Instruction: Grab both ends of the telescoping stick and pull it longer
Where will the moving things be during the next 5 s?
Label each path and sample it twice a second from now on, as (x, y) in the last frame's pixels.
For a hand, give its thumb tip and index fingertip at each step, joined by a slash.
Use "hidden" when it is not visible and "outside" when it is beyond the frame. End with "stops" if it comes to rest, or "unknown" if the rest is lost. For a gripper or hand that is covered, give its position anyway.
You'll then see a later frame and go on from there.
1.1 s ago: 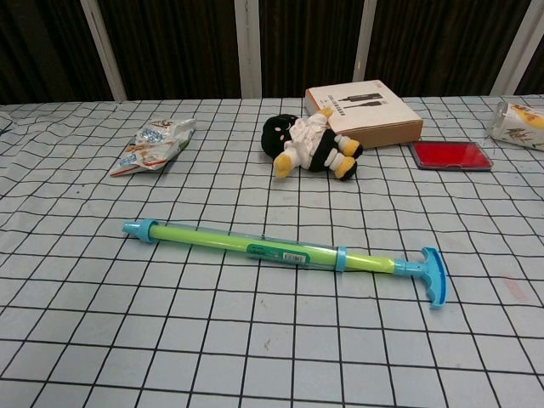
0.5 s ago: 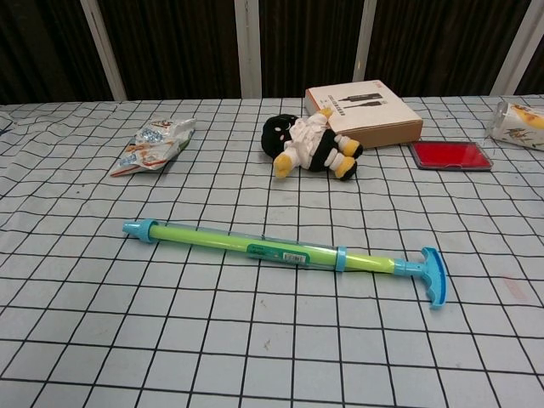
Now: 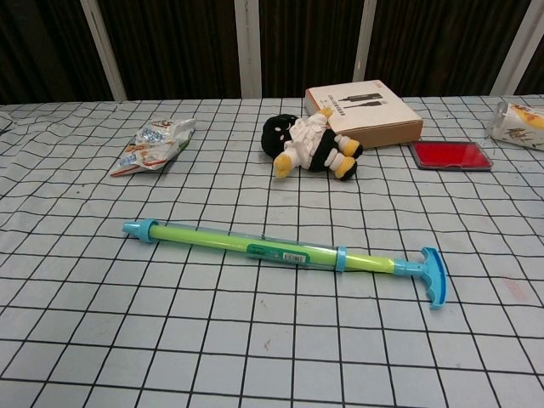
green and blue telescoping stick: (289, 253) (289, 253) (289, 253) (289, 253) (289, 253) (289, 253) (290, 253) (294, 249) (299, 248) (304, 248) (306, 245)
right robot hand: outside outside (473, 292)/(445, 233) (418, 296)/(394, 240) (390, 290)/(374, 241) (395, 281)/(388, 249) (405, 276)/(400, 251) (417, 268)/(415, 252) (426, 261)/(423, 246) (432, 259)/(430, 245) (435, 256)/(432, 241)

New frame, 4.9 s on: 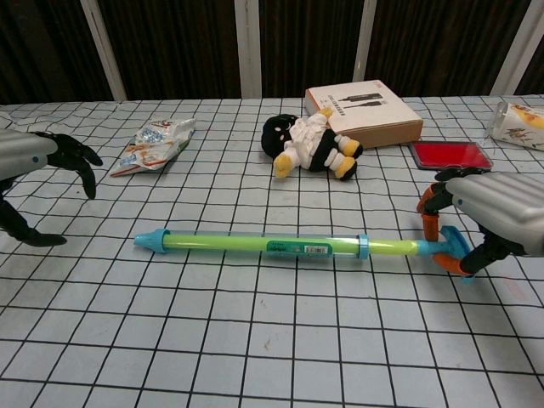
green and blue telescoping stick: (306, 246) (306, 244) (307, 245) (306, 245) (307, 241) (307, 229) (305, 216) (303, 202) (300, 196) (307, 194) (308, 241)
left robot hand: (65, 241)/(92, 197) (127, 241)/(143, 207) (161, 252)/(174, 222) (170, 254)/(180, 229) (169, 251)/(173, 232) (154, 240)/(158, 221) (123, 230)/(127, 211) (90, 222)/(94, 203) (65, 212)/(70, 195) (65, 210)/(70, 192) (62, 243)/(94, 188)
right robot hand: (434, 257)/(432, 241) (436, 253)/(433, 237) (437, 254)/(434, 238) (437, 253)/(434, 237) (440, 248)/(437, 232) (450, 235)/(448, 219) (476, 220)/(473, 204) (509, 201)/(507, 184) (531, 198)/(530, 180) (542, 197)/(542, 180) outside

